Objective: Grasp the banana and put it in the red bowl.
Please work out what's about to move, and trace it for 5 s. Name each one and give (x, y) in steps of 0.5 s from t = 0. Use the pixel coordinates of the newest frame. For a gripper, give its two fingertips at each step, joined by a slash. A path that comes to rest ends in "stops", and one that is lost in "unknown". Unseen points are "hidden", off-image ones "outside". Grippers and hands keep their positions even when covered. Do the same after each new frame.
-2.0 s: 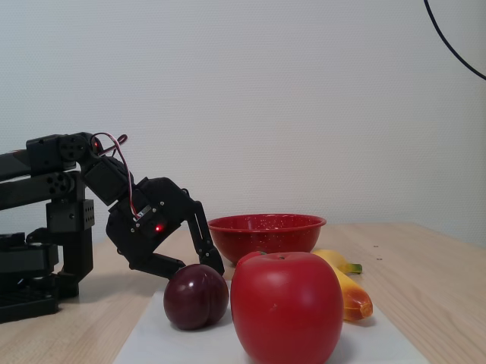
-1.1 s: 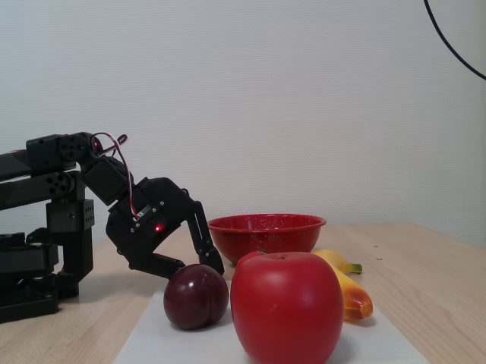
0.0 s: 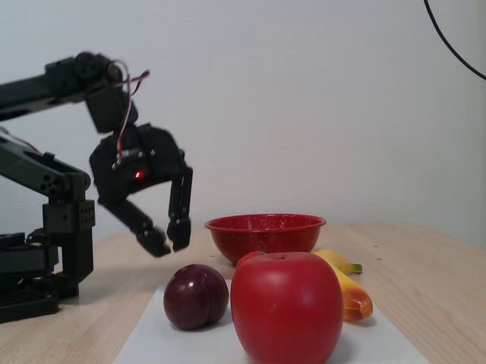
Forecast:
yellow banana: (334, 281) (334, 281) (334, 281) (334, 281) (334, 281) (334, 281) (334, 281) (342, 284) (329, 277) (299, 229) (273, 179)
red strawberry: (254, 274) (254, 274) (254, 274) (254, 274) (253, 274) (251, 274) (242, 274) stops
black robot gripper: (163, 254)/(179, 249) (186, 215)/(204, 212) (218, 225)/(264, 216) (250, 236)/(324, 220) (269, 253)/(356, 235) (279, 273)/(369, 256) (279, 284)/(362, 281) (298, 281)/(353, 281) (286, 276)/(340, 274) (261, 239)/(312, 225) (240, 199)/(286, 175)

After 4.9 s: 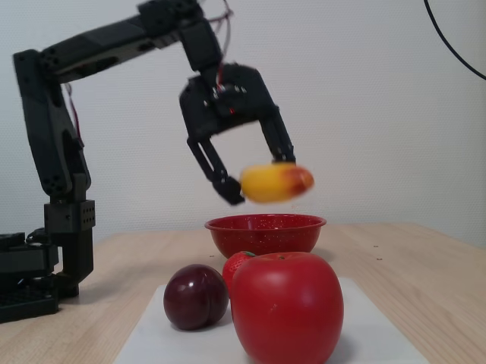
yellow banana: (272, 183) (279, 165) (283, 168) (282, 197) (281, 218) stops
black robot gripper: (238, 202)/(287, 178) (248, 186)/(284, 161) (255, 190)/(281, 165) (252, 216)/(276, 191) (238, 223)/(267, 199) (251, 175)/(262, 168) (254, 159)/(267, 152) (269, 177)/(278, 166) (268, 190)/(273, 178) (264, 212)/(270, 198) (220, 266)/(232, 260)

